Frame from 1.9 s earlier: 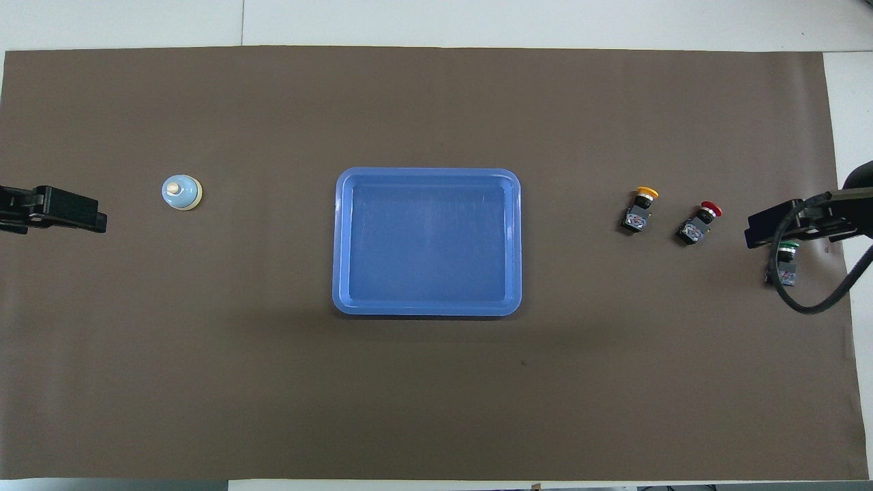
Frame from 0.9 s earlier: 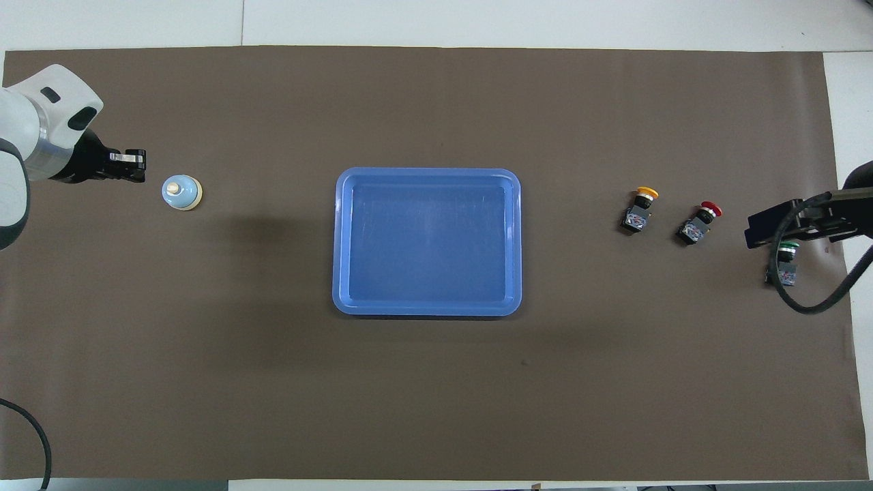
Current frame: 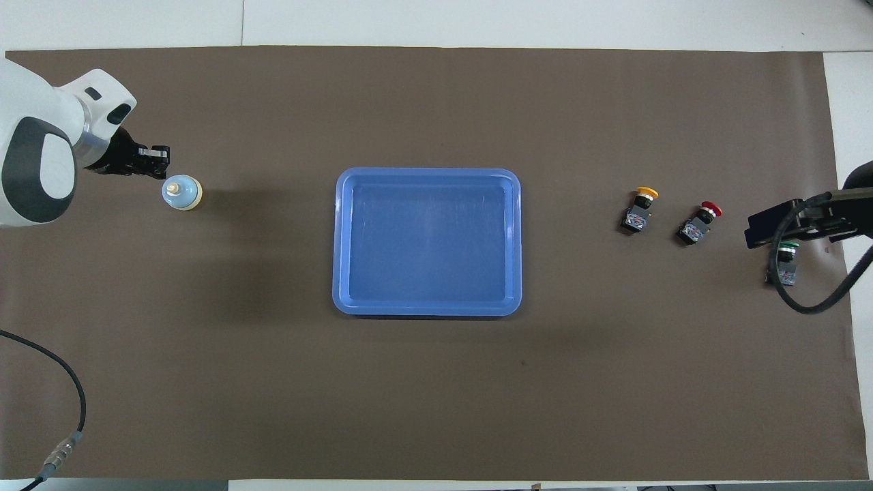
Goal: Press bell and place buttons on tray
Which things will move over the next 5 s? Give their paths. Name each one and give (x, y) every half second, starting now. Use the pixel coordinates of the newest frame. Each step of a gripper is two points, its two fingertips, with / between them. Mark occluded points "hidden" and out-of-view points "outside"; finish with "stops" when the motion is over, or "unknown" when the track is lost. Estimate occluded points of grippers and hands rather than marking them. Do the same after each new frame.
robot's left gripper: (158, 171)/(157, 171) (161, 172)/(161, 172) (172, 179)/(171, 179) (170, 179)/(170, 179) (110, 186)/(109, 186) (70, 222)/(31, 226) (64, 222)/outside (74, 227)/outside (75, 230)/(0, 239) (87, 237)/(12, 244) (87, 241)/(13, 248)
robot's right gripper: (833, 232)/(754, 238) (833, 232)/(754, 238) (833, 232)/(754, 238) (833, 232)/(754, 238) (833, 232)/(754, 238) (833, 232)/(754, 238) (836, 232)/(757, 238) (837, 232)/(759, 238) (837, 232)/(758, 238) (809, 229)/(735, 234) (747, 245)/(682, 237)

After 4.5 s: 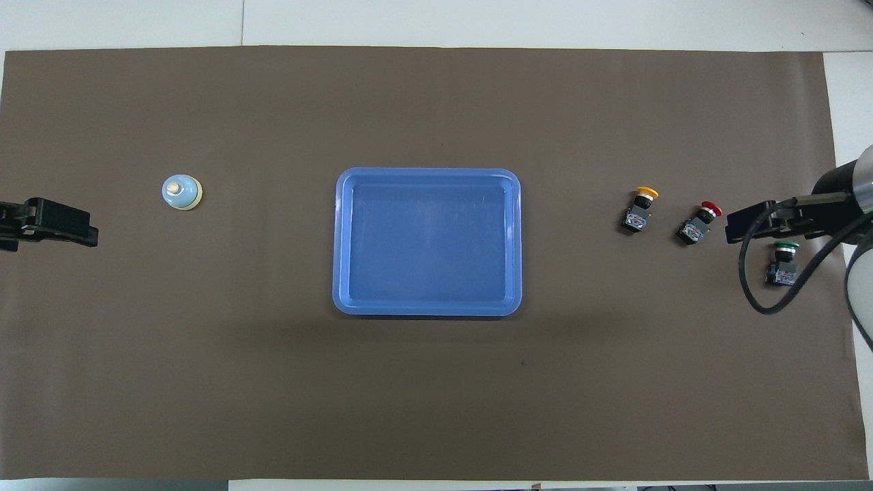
yellow-capped push button: (638, 210) (638, 210) (638, 210) (638, 210) (638, 210) (638, 210) (631, 205) (608, 198) (518, 214) (483, 232) (482, 238)
robot's right gripper: (809, 229)/(735, 234) (747, 245)/(682, 237) (693, 243)/(641, 229) (677, 243)/(630, 230) (670, 229)/(624, 217) (663, 220)/(621, 207) (649, 217)/(629, 211) (623, 202)/(600, 197) (531, 212)/(508, 211) (493, 235)/(471, 236) (495, 244)/(474, 243)

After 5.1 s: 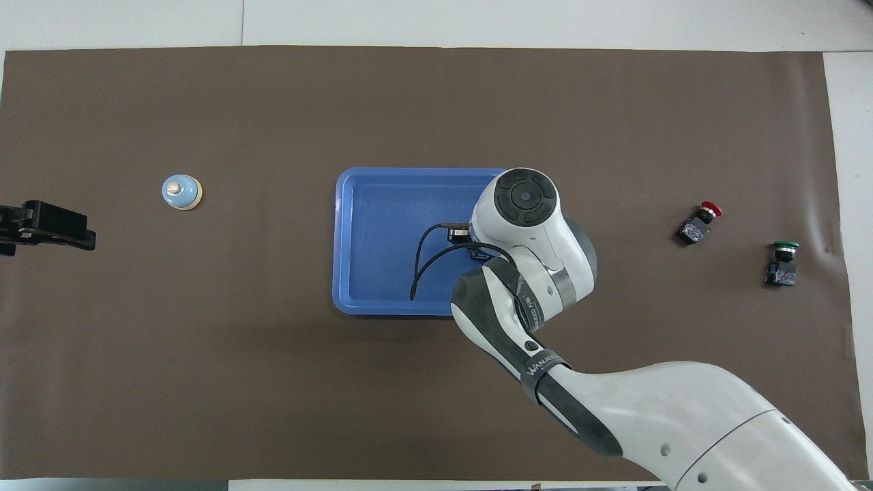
red-capped push button: (698, 224) (698, 224) hidden (698, 224) (698, 224) (698, 224) (698, 224) (698, 224) (666, 219) (594, 210) hidden
robot's right gripper: (495, 245)/(474, 243) (524, 237)/(476, 226) (636, 206)/(583, 190) (734, 218)/(681, 201) (738, 244)/(690, 226) (731, 241)/(684, 222) (724, 237)/(680, 215) (706, 233)/(685, 223) (690, 224)/(669, 217) (566, 220)/(543, 216) (455, 253)/(433, 254)

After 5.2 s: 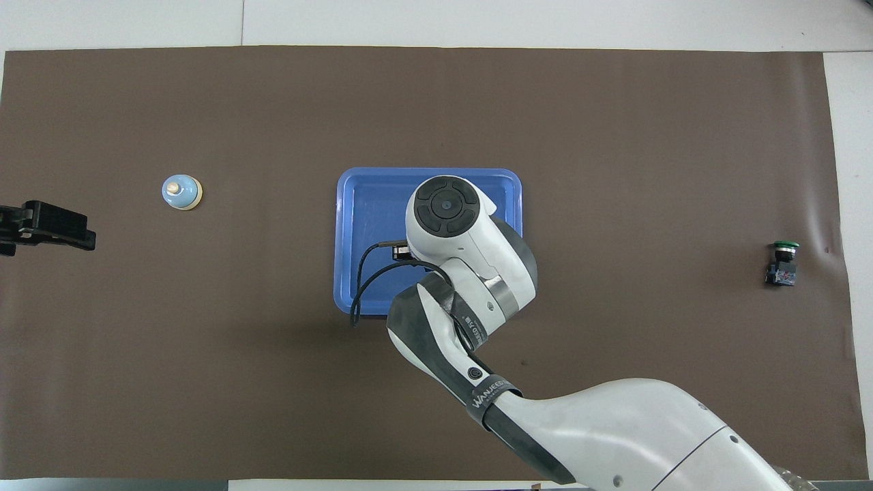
green-capped push button: (783, 265) (783, 265) (783, 265) (783, 265) (783, 265) (783, 265) (783, 265) (783, 265) (782, 263) (773, 249) (689, 216)
robot's right gripper: (447, 258)/(426, 259) (451, 262)/(428, 263) (489, 242)/(439, 237) (651, 195)/(594, 186) (815, 210)/(757, 199) (855, 246)/(800, 235) (837, 262)/(785, 252) (822, 267)/(771, 257) (803, 267)/(772, 261) (794, 255)/(772, 253) (712, 209)/(688, 206)

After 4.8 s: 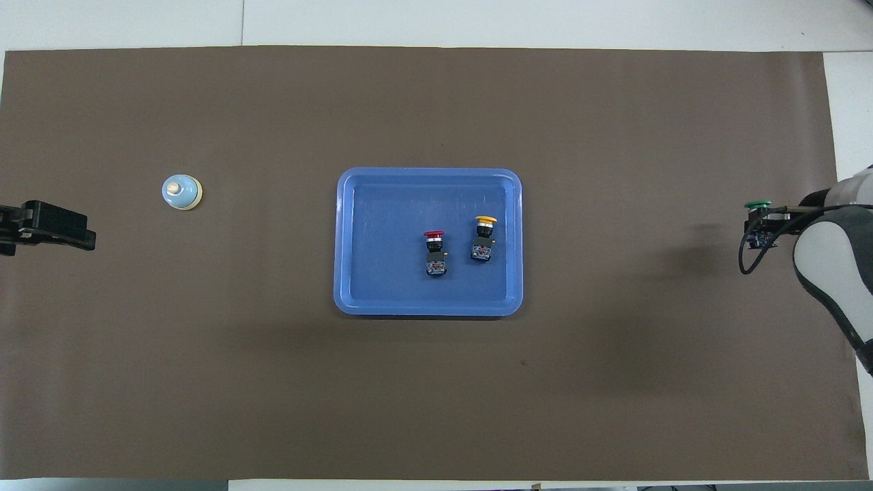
green-capped push button: (760, 226) (614, 210) (480, 240) hidden hidden hidden (390, 270) stops
robot's right gripper: (775, 227)/(752, 226) (616, 216)/(591, 211) (502, 246)/(478, 239) (424, 251)/(402, 244) (408, 262)/(387, 256) (406, 271)/(381, 264) (482, 222)/(432, 200) (612, 190)/(551, 180) (733, 189)/(665, 190) (817, 242)/(739, 242) (842, 243)/(764, 241)

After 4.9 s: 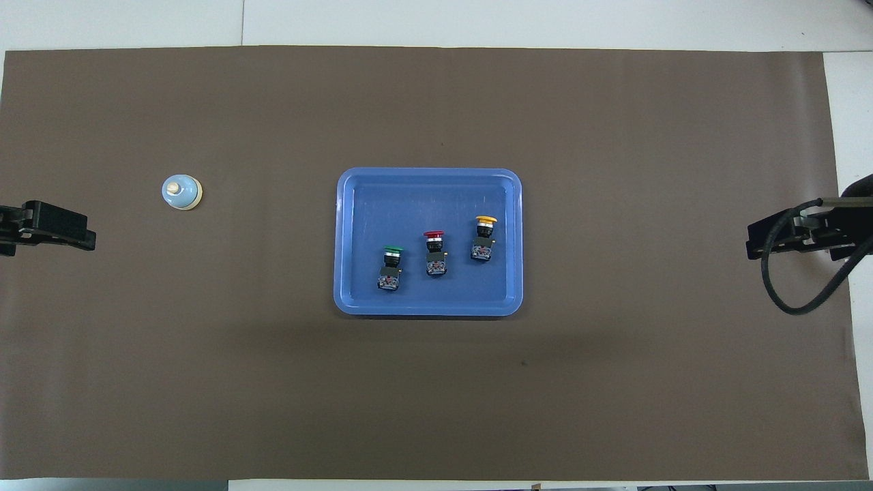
robot's left gripper: (84, 241)/(10, 249) (84, 241)/(10, 249) (92, 233)/(36, 238) (104, 189)/(104, 189) (137, 170)/(136, 170) (148, 166)/(147, 166) (161, 175)/(160, 175) (167, 181)/(166, 181) (167, 181)/(167, 181) (122, 177)/(112, 179) (71, 203)/(4, 215)

